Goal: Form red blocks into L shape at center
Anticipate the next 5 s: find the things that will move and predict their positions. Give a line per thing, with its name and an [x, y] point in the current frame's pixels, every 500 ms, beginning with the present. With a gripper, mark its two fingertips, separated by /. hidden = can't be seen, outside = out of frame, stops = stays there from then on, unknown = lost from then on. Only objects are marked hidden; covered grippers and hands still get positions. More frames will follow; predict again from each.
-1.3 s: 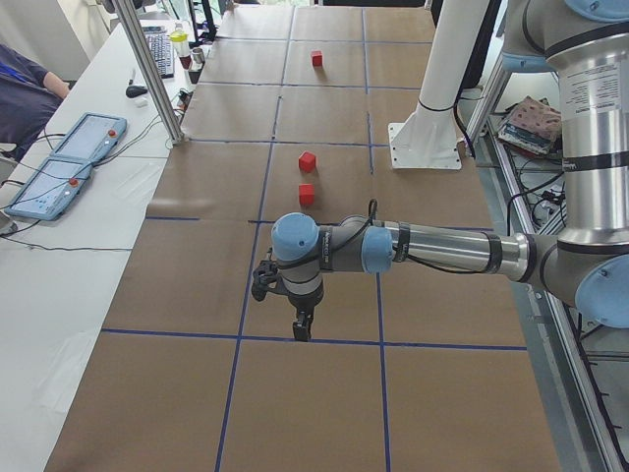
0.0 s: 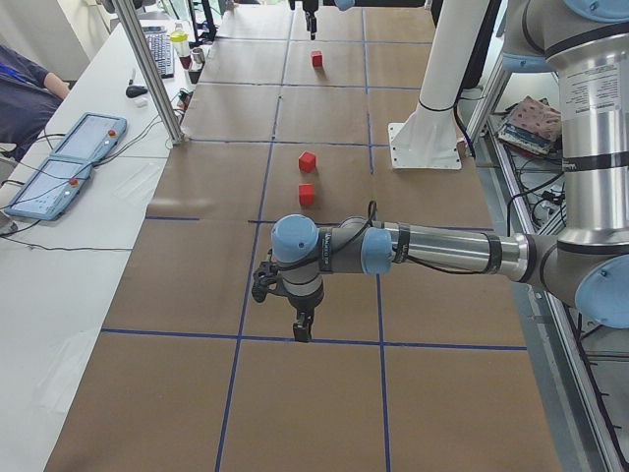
red block: [316, 59] [316, 59] [316, 59] [316, 65] [314, 86] [313, 106] [313, 124] [316, 132] [318, 139] stops
robot's right gripper: [313, 40]/[310, 31] [317, 54]/[313, 45] [319, 64]/[316, 54] [318, 65]/[316, 58] [309, 65]/[308, 59] [305, 96]/[306, 90] [311, 133]/[314, 125] [315, 142]/[317, 134] [316, 146]/[317, 137] [313, 145]/[316, 131] [284, 115]/[288, 103]

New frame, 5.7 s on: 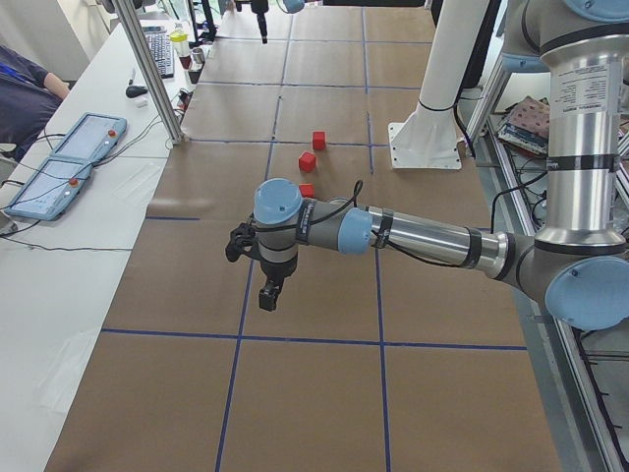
red block: [307, 162] [307, 162] hidden hidden [307, 162] [307, 162] [307, 162] [304, 157] [302, 151] [303, 146] [303, 142]
robot's left gripper: [273, 307]/[287, 276] [260, 274]/[276, 245] [272, 228]/[287, 203] [293, 177]/[305, 157] [305, 160]/[314, 143] [302, 163]/[311, 148] [303, 168]/[312, 152] [303, 169]/[309, 159] [300, 160]/[304, 151] [297, 148]/[297, 139] [303, 148]/[303, 140]
robot's right gripper: [265, 44]/[264, 35] [294, 14]/[289, 5] [317, 5]/outside stops

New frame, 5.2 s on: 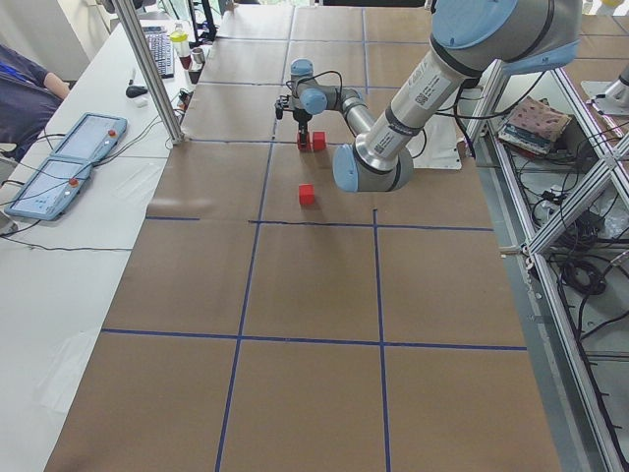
robot's left gripper: [303, 148]/[303, 140] [304, 148]/[304, 139] [304, 148]/[304, 140] [304, 148]/[304, 139] [304, 148]/[304, 139] [304, 148]/[305, 136] [302, 145]/[305, 130] [297, 162]/[300, 145] [300, 179]/[300, 161] [301, 188]/[300, 170] [305, 195]/[304, 178]

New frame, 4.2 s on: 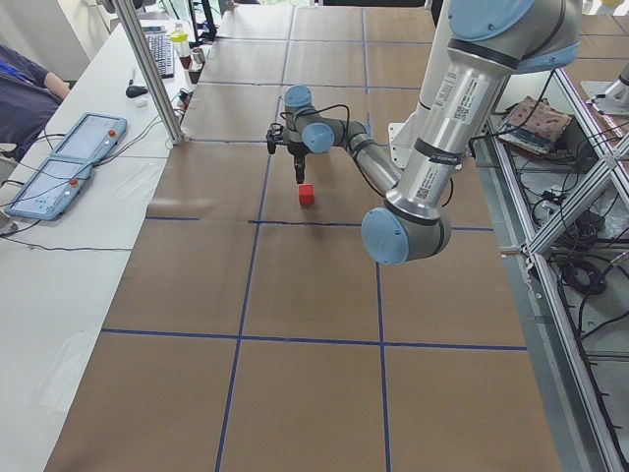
red block: [306, 195] [306, 195] [306, 195] [304, 187] [302, 175] [300, 163] [301, 156] [302, 153] [303, 150] stops
robot's left gripper: [300, 183]/[299, 165] [303, 191]/[302, 173] [304, 199]/[304, 181] [304, 202]/[303, 186] [302, 194]/[301, 184] [303, 174]/[295, 165] [311, 160]/[297, 158] [308, 156]/[295, 157] [311, 154]/[298, 155] stops

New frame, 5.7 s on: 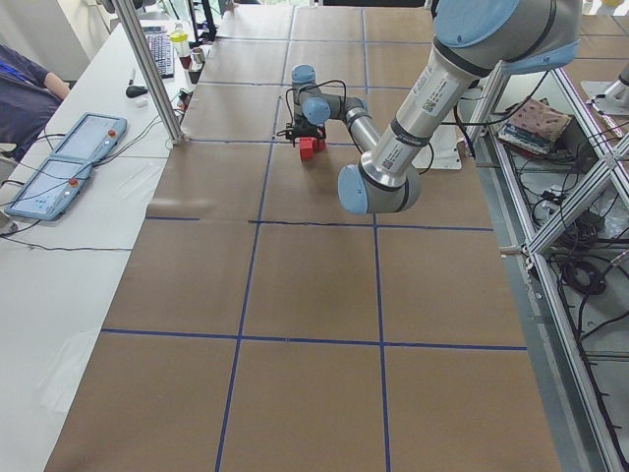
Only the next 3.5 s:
robot's left gripper: [317, 147]/[296, 146] [320, 143]/[299, 137] [308, 172]/[297, 156] [282, 221]/[287, 199] [282, 289]/[294, 262] [310, 341]/[318, 307] [311, 349]/[315, 314] [309, 346]/[313, 311]

